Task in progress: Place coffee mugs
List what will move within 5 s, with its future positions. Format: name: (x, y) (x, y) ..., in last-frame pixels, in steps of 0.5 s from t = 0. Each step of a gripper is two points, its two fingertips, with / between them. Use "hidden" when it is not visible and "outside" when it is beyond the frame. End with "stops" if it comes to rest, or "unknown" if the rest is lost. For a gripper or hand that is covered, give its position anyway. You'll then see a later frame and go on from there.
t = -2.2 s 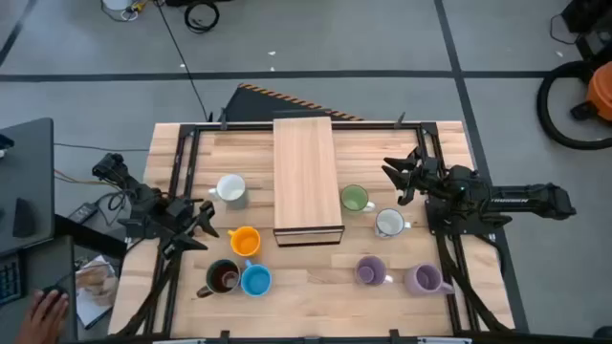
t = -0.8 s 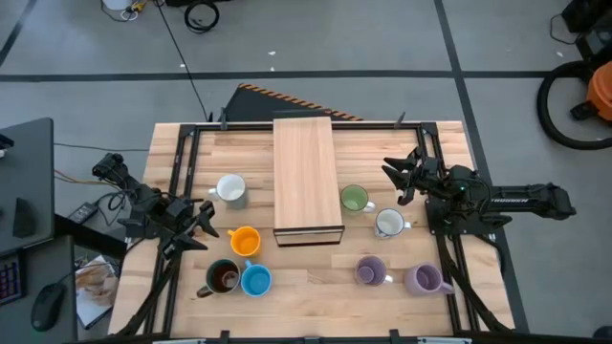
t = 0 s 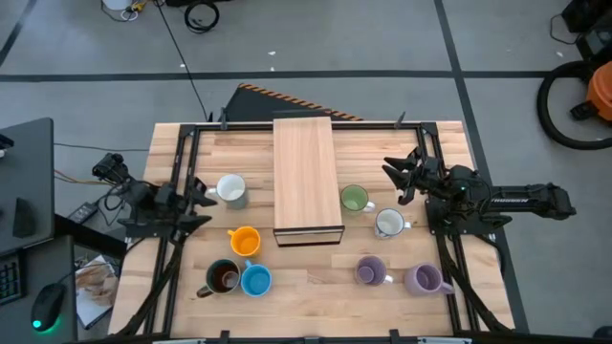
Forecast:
green mug: (356, 200) (356, 200) (356, 200) (356, 200) (356, 200) (356, 199) (357, 198) (358, 196) (361, 182) (359, 157) (339, 136)
robot's left gripper: (217, 203)/(211, 218) (216, 198)/(210, 212) (214, 186)/(212, 199) (216, 187)/(214, 201) (218, 183)/(219, 196) (219, 183)/(220, 197) (220, 185)/(221, 198) (220, 185)/(221, 198) (220, 186)/(221, 200) (220, 189)/(219, 203) (216, 186)/(217, 201)
robot's right gripper: (382, 165)/(384, 158) (377, 168)/(378, 162) (357, 191)/(358, 184) (354, 215)/(355, 206) (354, 216)/(355, 203) (359, 216)/(359, 203) (358, 213)/(358, 204) (359, 209)/(359, 205) (362, 198)/(362, 196) (358, 164)/(358, 162) (333, 147)/(332, 145)

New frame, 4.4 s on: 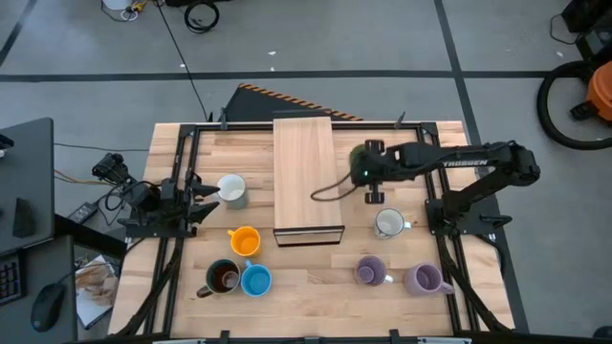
green mug: (363, 161) (343, 140) (326, 124) (326, 123) (324, 123) (321, 120) (319, 117) stops
robot's left gripper: (220, 189)/(219, 203) (217, 187)/(218, 202) (216, 185)/(217, 200) (214, 184)/(216, 199) (214, 183)/(215, 198) (214, 183)/(215, 199) (214, 184)/(216, 199) (215, 184)/(216, 199) (215, 182)/(217, 197) (212, 171)/(216, 183) (202, 155)/(209, 165)
robot's right gripper: (360, 172)/(361, 170) (338, 149)/(338, 147) (329, 141)/(329, 139) (327, 141)/(327, 138) (325, 139)/(323, 135) (326, 136)/(323, 125) (327, 126)/(324, 114) (327, 123)/(325, 111) (341, 125)/(342, 113) (348, 131)/(352, 120) (340, 145)/(345, 135)

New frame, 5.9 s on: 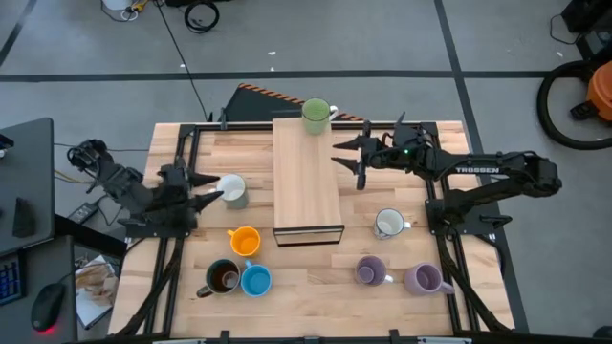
gray mug with white interior: (230, 192) (230, 192) (230, 192) (230, 192) (231, 190) (232, 187) (233, 179) (248, 137) (272, 119) (276, 120) (281, 121)
robot's left gripper: (222, 178)/(225, 192) (230, 182)/(235, 191) (238, 193)/(242, 201) (239, 188)/(244, 203) (235, 194)/(238, 207) (239, 195)/(241, 203) (240, 194)/(240, 195) (251, 148)/(251, 150) (271, 130)/(271, 132) (281, 133)/(281, 136) (284, 131)/(284, 134)
robot's right gripper: (331, 159)/(333, 148) (330, 177)/(330, 166) (336, 180)/(337, 168) (342, 181)/(344, 170) stops

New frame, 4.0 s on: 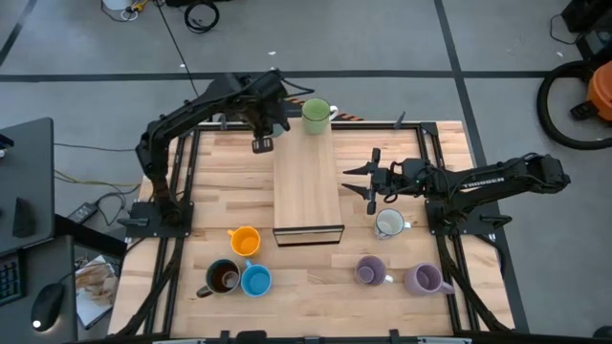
gray mug with white interior: (272, 119) (276, 120) (281, 121) (282, 124) (283, 120) stops
robot's left gripper: (271, 130)/(271, 132) (281, 133)/(281, 136) (284, 131)/(284, 134) (287, 129)/(288, 135) (292, 122)/(293, 131) (299, 118)/(299, 127) (292, 109)/(293, 119) (295, 128)/(295, 138) (269, 185)/(269, 194) (244, 214)/(245, 223) (225, 252)/(230, 261)

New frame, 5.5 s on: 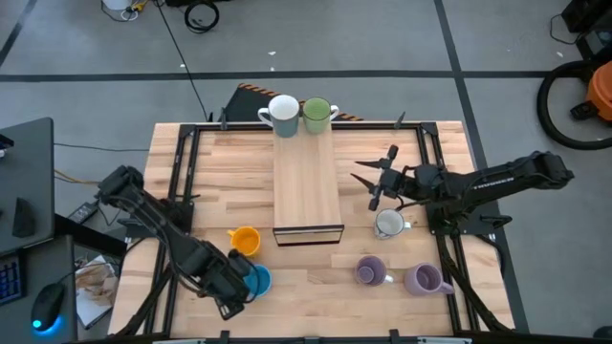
dark mug with brown interior: (222, 277) (222, 277) (222, 277) (222, 277) (221, 274) (222, 274) (217, 258) (224, 223) (247, 190) (273, 161) (284, 148)
robot's left gripper: (226, 289)/(231, 298) (230, 287)/(234, 297) (230, 287)/(234, 297) (229, 285)/(233, 295) (227, 283)/(231, 292) (226, 282)/(227, 286) (216, 268)/(218, 270) (224, 221)/(225, 224) (253, 176)/(253, 179) (281, 165)/(280, 168) (284, 161)/(283, 164)
robot's right gripper: (351, 172)/(355, 161) (352, 170)/(357, 159) (352, 173)/(356, 161) (352, 173)/(356, 161) (352, 173)/(356, 161) (351, 174)/(355, 163) (351, 175)/(355, 164) (351, 177)/(354, 165) (351, 179)/(354, 167) (352, 187)/(355, 176) (354, 192)/(357, 181)

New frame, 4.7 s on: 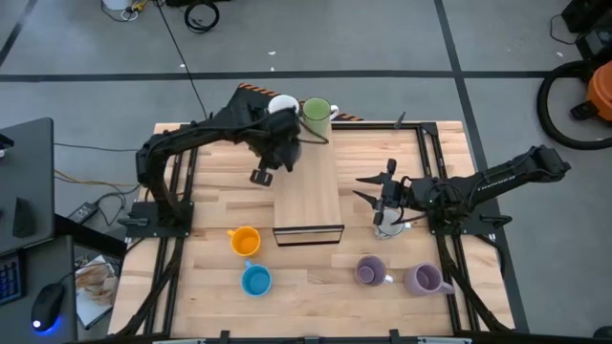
robot's left gripper: (282, 162)/(282, 165) (284, 164)/(283, 166) (283, 162)/(282, 165) (281, 161)/(280, 164) (285, 157)/(283, 163) (284, 153)/(281, 160) (283, 150)/(280, 157) (283, 146)/(280, 158) (286, 141)/(283, 156) (268, 180)/(267, 191) (245, 237)/(244, 248)

